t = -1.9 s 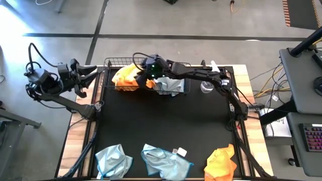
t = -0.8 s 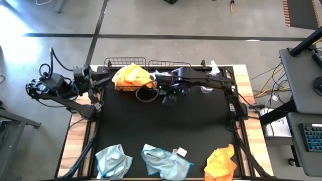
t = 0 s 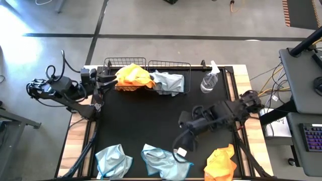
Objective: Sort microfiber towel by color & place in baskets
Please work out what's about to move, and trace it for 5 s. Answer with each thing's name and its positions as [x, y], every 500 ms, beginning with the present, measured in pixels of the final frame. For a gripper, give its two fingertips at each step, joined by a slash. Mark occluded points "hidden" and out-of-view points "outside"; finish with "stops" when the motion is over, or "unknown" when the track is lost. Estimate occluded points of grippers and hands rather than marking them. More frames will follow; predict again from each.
robot's left gripper: [117, 77]/[118, 81] [118, 77]/[119, 81] [119, 78]/[120, 83] [110, 77]/[109, 82] [108, 77]/[107, 81] [109, 77]/[108, 82] [112, 79]/[112, 84] [114, 80]/[113, 84] stops
robot's right gripper: [186, 134]/[187, 129] [200, 157]/[202, 152] [208, 161]/[211, 157] [221, 153]/[225, 149] [219, 161]/[223, 158] [223, 160]/[226, 157] [219, 164]/[222, 161] [220, 160]/[223, 157] [220, 160]/[223, 157] [221, 159]/[221, 158] [217, 157]/[217, 157]

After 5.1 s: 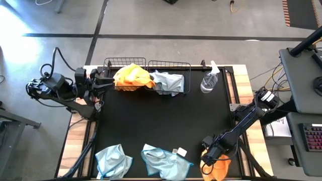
orange microfiber towel: [215, 164] [195, 158] [181, 149] [174, 140] [172, 132] [170, 124] [168, 114] [163, 88] [152, 72] [140, 66] [133, 63]
robot's left gripper: [115, 80]/[114, 85] [115, 80]/[114, 85] [115, 81]/[114, 86] [115, 82]/[114, 87] [115, 82]/[114, 87] [115, 82]/[114, 86] [114, 81]/[113, 86] [113, 81]/[112, 85] [106, 74]/[105, 78] [103, 72]/[103, 77] [97, 69]/[97, 74]
robot's right gripper: [213, 156]/[213, 156] [196, 151]/[196, 151] [185, 145]/[185, 145] [179, 138]/[179, 138] [176, 129]/[176, 129] [177, 124]/[177, 124] [174, 114]/[174, 114] [169, 86]/[170, 86] [156, 71]/[156, 70] [143, 62]/[143, 62] [136, 59]/[136, 59]

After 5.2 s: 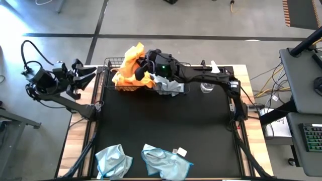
robot's left gripper: [96, 69]/[96, 74] [94, 68]/[94, 74] [98, 77]/[98, 84] [89, 58]/[93, 62] [96, 62]/[100, 66] [105, 68]/[108, 72] [108, 69]/[111, 73] [112, 61]/[116, 65] [118, 55]/[121, 60] [126, 57]/[129, 61] [123, 52]/[126, 56]

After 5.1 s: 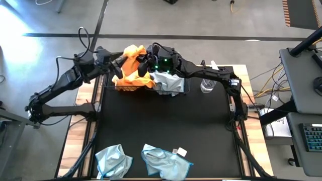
orange microfiber towel: [132, 59] [132, 57] [132, 58] [132, 58] [130, 56] [123, 53] [119, 61] [117, 69] [122, 75] stops
robot's left gripper: [123, 52]/[127, 56] [126, 54]/[128, 55] [126, 53]/[126, 53] [126, 53]/[126, 53] [125, 52]/[125, 52] [115, 48]/[115, 48] [108, 47]/[108, 47] [107, 47]/[111, 49] [115, 56]/[118, 59] [105, 63]/[107, 67] [102, 72]/[103, 75]
robot's right gripper: [134, 56]/[135, 56] [134, 54]/[134, 54] [135, 55]/[135, 55] [134, 57]/[136, 54] [133, 58]/[137, 53] [135, 62]/[139, 57] [136, 61]/[140, 56] [137, 62]/[140, 57] [139, 67]/[143, 62] [147, 74]/[151, 69] [154, 95]/[158, 90]

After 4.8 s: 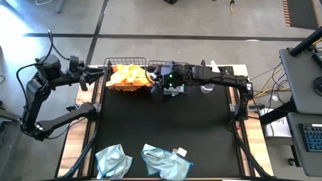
robot's left gripper: [103, 69]/[104, 72] [99, 72]/[99, 75] [98, 71]/[95, 74] [110, 60]/[107, 63] [122, 66]/[116, 70] [129, 92]/[121, 97] [138, 113]/[131, 119] [142, 124]/[138, 131] [136, 128]/[135, 134] [139, 138]/[140, 144] [139, 142]/[140, 148]
robot's right gripper: [149, 86]/[153, 81] [168, 109]/[172, 103] [171, 122]/[175, 116] [169, 120]/[173, 114] [168, 117]/[172, 112] [168, 118]/[172, 112] [168, 120]/[172, 114] [172, 125]/[175, 118] [175, 128]/[177, 121] [176, 131]/[179, 124] [181, 141]/[184, 134]

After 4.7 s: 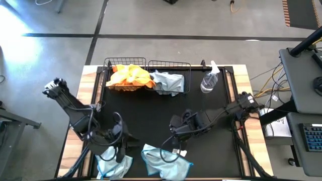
light blue towel with white tag: [166, 162] [166, 162] [166, 162] [166, 162] [166, 162] [166, 162] [161, 159] [160, 132] [162, 102] [168, 81] [172, 73]
robot's left gripper: [139, 141]/[140, 147] [139, 142]/[139, 147] [138, 142]/[139, 147] [134, 139]/[134, 144] [131, 136]/[130, 141] [131, 135]/[130, 141] [131, 134]/[131, 140] [130, 129]/[129, 135] [129, 124]/[128, 130] [127, 121]/[126, 129] [120, 110]/[119, 118]
robot's right gripper: [178, 134]/[181, 127] [180, 142]/[184, 136] [175, 153]/[179, 148] [173, 168]/[176, 163] [174, 168]/[177, 163] [175, 166]/[176, 164] [172, 159]/[172, 159] [166, 131]/[166, 131] [169, 97]/[169, 97] [175, 72]/[175, 72] [179, 60]/[179, 60]

